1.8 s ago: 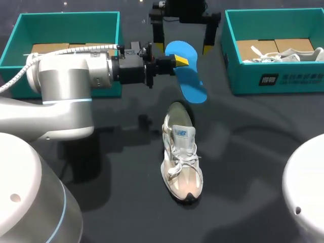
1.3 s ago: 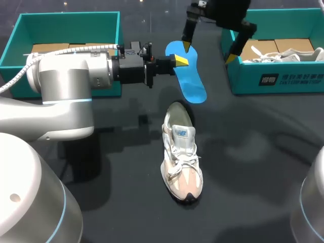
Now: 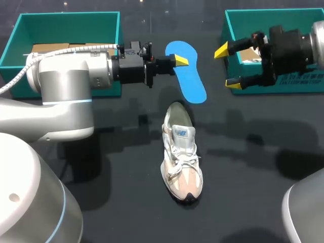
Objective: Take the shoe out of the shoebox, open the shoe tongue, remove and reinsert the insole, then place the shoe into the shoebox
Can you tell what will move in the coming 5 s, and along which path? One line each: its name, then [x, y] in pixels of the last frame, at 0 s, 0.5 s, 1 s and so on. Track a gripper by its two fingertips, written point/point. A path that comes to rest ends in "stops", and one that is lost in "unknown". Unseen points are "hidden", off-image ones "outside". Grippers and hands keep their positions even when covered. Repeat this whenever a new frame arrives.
black and blue insole: [186, 71] [186, 71] [178, 57] [175, 50] [174, 46] [173, 48] [172, 58] [176, 69] [181, 72] [187, 73] [193, 73]
robot's left gripper: [187, 64]/[188, 63] [187, 64]/[188, 63] [181, 50]/[181, 49] [178, 51]/[178, 51] [178, 54]/[179, 55] [175, 60]/[175, 62] [175, 62]/[176, 64] [177, 66]/[177, 68] [184, 69]/[184, 70] [192, 67]/[191, 68] [195, 69]/[194, 70]
robot's right gripper: [214, 57]/[225, 82] [217, 59]/[218, 86] [218, 60]/[217, 87] [218, 60]/[217, 87] [218, 60]/[217, 87] [218, 60]/[217, 87] [218, 60]/[217, 87] [218, 60]/[217, 87] [218, 60]/[217, 86] [210, 65]/[208, 89] [202, 65]/[201, 89]

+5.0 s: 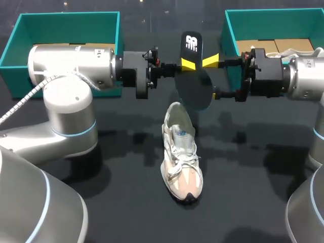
robot's left gripper: [195, 69]/[194, 70] [198, 69]/[197, 70] [197, 69]/[197, 70] [197, 69]/[197, 71] [188, 65]/[182, 81] [177, 54]/[169, 80] [170, 52]/[156, 80] [157, 65]/[143, 92] [156, 70]/[144, 95] [159, 89]/[151, 112] [160, 101]/[152, 123]
robot's right gripper: [202, 65]/[201, 89] [191, 73]/[191, 87] [191, 76]/[191, 83] [191, 78]/[191, 80] [192, 77]/[192, 78] [195, 76]/[195, 78] [192, 76]/[192, 77] [190, 74]/[190, 75] [188, 75]/[188, 75] [186, 82]/[186, 82] [186, 81]/[186, 81]

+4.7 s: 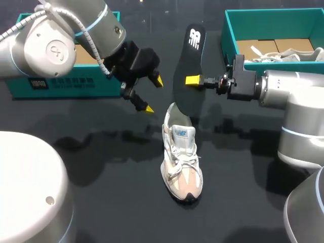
black and blue insole: [190, 73] [187, 74] [185, 75] [184, 77] [183, 78] [181, 78] [181, 78] [180, 78] [179, 81] [180, 86] [180, 92]
robot's left gripper: [159, 89]/[151, 112] [158, 106]/[151, 128] [158, 109]/[151, 130] [159, 112]/[155, 133] [161, 113]/[156, 134] [161, 114]/[156, 135] stops
robot's right gripper: [186, 81]/[186, 82] [183, 84]/[182, 84] [181, 85]/[181, 85] [179, 89]/[179, 89] [178, 89]/[178, 89] [176, 91]/[176, 91] [178, 90]/[178, 90] [178, 90]/[178, 90] [173, 93]/[173, 93] [174, 100]/[174, 99] [175, 105]/[175, 105]

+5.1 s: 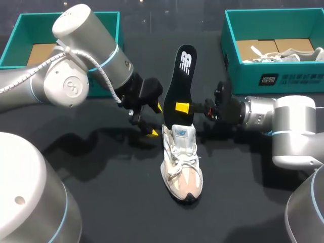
black and blue insole: [180, 93] [180, 102] [181, 110] [180, 115] [179, 114] [178, 114] [178, 115] [180, 124] [181, 133] [181, 137] [181, 141]
robot's right gripper: [176, 107]/[176, 107] [176, 116]/[176, 115] [179, 125]/[179, 125] [176, 127]/[176, 127] [175, 125]/[175, 124] [173, 121]/[173, 119] [171, 112]/[171, 112] [175, 125]/[175, 125] [172, 126]/[172, 125] [172, 115]/[172, 114] [174, 125]/[174, 125]

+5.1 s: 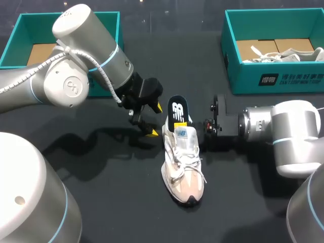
black and blue insole: [181, 142] [181, 143] [181, 145] [181, 149] [182, 152] [182, 154] [182, 154] stops
robot's left gripper: [159, 115]/[155, 135] [159, 115]/[155, 135] [159, 115]/[155, 135] [159, 115]/[155, 135] [159, 115]/[155, 135] [159, 115]/[155, 135] [159, 115]/[155, 135] [159, 115]/[155, 135] [159, 115]/[155, 136] [156, 112]/[151, 132] [149, 102]/[142, 122]
robot's right gripper: [174, 128]/[174, 128] [171, 123]/[172, 121] [172, 115]/[172, 115] [173, 128]/[173, 128] [172, 117]/[173, 115] [173, 127]/[174, 126] [171, 120]/[172, 118] [173, 123]/[174, 122] [172, 123]/[174, 121] [175, 114]/[180, 111] [188, 103]/[194, 103]

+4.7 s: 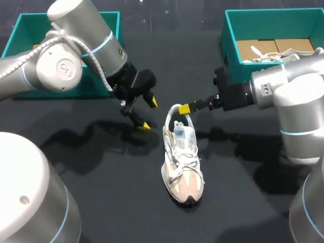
robot's left gripper: [153, 109]/[148, 129] [148, 99]/[139, 119] [141, 83]/[126, 101] [140, 80]/[125, 97] [128, 71]/[109, 86] [124, 69]/[102, 83] [122, 67]/[102, 82] stops
robot's right gripper: [179, 111]/[184, 109] [195, 97]/[202, 99] [212, 91]/[212, 91] [209, 88]/[209, 88] [190, 100]/[190, 100] [180, 105]/[181, 105] [178, 110]/[178, 110] [179, 121]/[179, 121] [179, 124]/[179, 124] [185, 126]/[185, 126] [179, 130]/[179, 130]

